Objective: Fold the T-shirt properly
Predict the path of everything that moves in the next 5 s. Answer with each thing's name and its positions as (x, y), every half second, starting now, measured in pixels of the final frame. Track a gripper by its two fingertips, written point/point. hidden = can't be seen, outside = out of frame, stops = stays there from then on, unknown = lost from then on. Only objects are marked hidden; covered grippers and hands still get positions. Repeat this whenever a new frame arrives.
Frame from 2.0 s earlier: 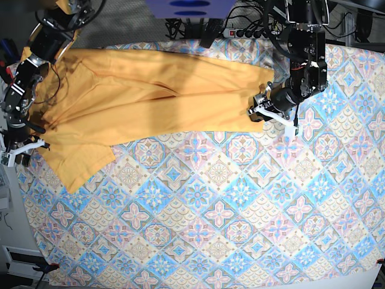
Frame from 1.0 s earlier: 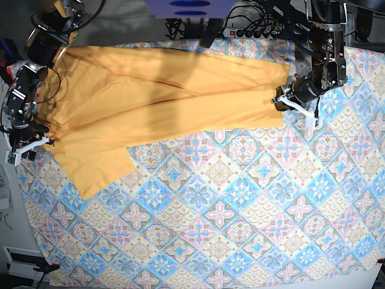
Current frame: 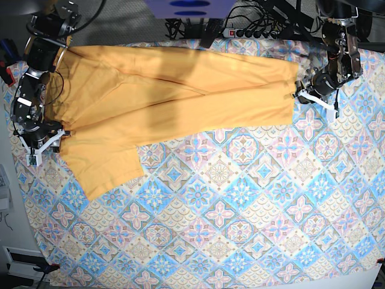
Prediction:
yellow T-shirt: (155, 100) (155, 100) (152, 100) (154, 100) (154, 100) (138, 97) (138, 96) (138, 96) (138, 96) (140, 96) (148, 97)
robot's left gripper: (302, 90)/(302, 90) (302, 90)/(302, 90) (302, 91)/(302, 91) (302, 91)/(302, 91) (302, 91)/(302, 92) (302, 91)/(302, 92) (302, 92)/(302, 92) (295, 116)/(295, 116) (249, 122)/(249, 122) (255, 113)/(254, 113) (273, 112)/(273, 112)
robot's right gripper: (59, 146)/(46, 145) (58, 142)/(56, 142) (42, 134)/(37, 134) (59, 145)/(48, 145) (61, 136)/(60, 136) (33, 128)/(31, 128) (39, 105)/(37, 105) (40, 97)/(35, 98) (44, 95)/(40, 96) (35, 103)/(31, 103) (57, 138)/(49, 138)

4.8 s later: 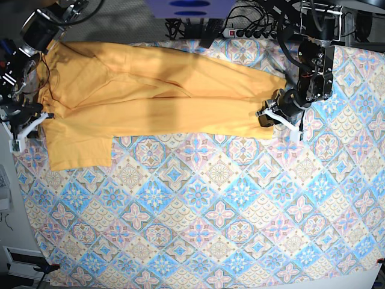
yellow T-shirt: (141, 97) (157, 97) (174, 96) stops
robot's left gripper: (267, 112)/(266, 112) (285, 108)/(284, 109) (306, 99)/(306, 99) stops
robot's right gripper: (37, 127)/(33, 127) (63, 147)/(52, 148) (80, 149)/(69, 152) (94, 156)/(83, 160) (102, 150)/(91, 153) (99, 148)/(97, 149) (97, 140)/(96, 141) (92, 146)/(81, 149) (95, 151)/(83, 153) (96, 151)/(87, 152) (98, 146)/(96, 146)

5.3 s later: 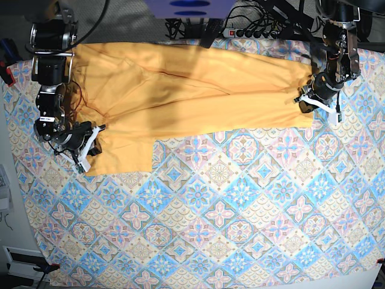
robot's right gripper: (98, 145)/(96, 145) (82, 147)/(74, 148) (89, 151)/(70, 150) (97, 148)/(76, 151) (101, 148)/(92, 149) (95, 151)/(93, 152) (84, 143)/(82, 144) (74, 121)/(72, 122) (79, 102)/(77, 103) (73, 125)/(64, 129) (96, 111)/(86, 117)

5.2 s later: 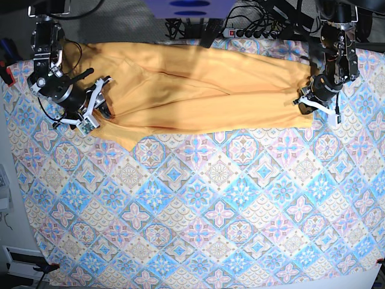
yellow T-shirt: (178, 90) (178, 90) (178, 90) (178, 90) (179, 90) (181, 88) (182, 85) stops
robot's right gripper: (105, 111)/(95, 119) (108, 107)/(98, 115) (107, 115)/(98, 124) (105, 115)/(96, 123) (101, 117)/(97, 121) (95, 114)/(94, 115) (92, 97)/(91, 98) (94, 83)/(89, 88) (123, 102)/(117, 107) (132, 98)/(127, 102) (133, 91)/(128, 94)

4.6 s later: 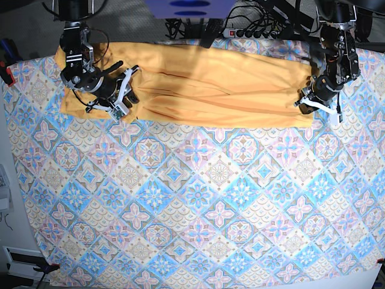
robot's left gripper: (307, 100)/(306, 100) (310, 96)/(309, 97) (328, 89)/(323, 93) (312, 92)/(307, 94) (315, 92)/(310, 95) (326, 99)/(320, 102) (319, 99)/(311, 101) (321, 94)/(311, 98) (327, 97)/(306, 102) (318, 97)/(297, 101) (316, 95)/(295, 98)

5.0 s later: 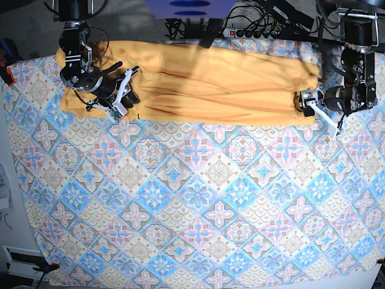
yellow T-shirt: (184, 83) (183, 83) (184, 83) (187, 84) (195, 84) (181, 82) (167, 80) stops
robot's left gripper: (316, 95)/(295, 98) (307, 95)/(286, 97) (288, 91)/(280, 92) (305, 100)/(303, 101) (304, 111)/(302, 112) (237, 101)/(234, 101) (208, 88)/(206, 88) (201, 83)/(191, 80) (233, 96)/(223, 93) (208, 62)/(197, 56) (202, 68)/(192, 61)
robot's right gripper: (134, 91)/(129, 95) (134, 92)/(129, 95) (134, 92)/(129, 96) (136, 92)/(131, 96) (152, 90)/(147, 95) (152, 95)/(148, 99) (152, 95)/(147, 99) (150, 98)/(145, 102) (143, 101)/(138, 106) (140, 103)/(135, 107) (139, 104)/(134, 109)

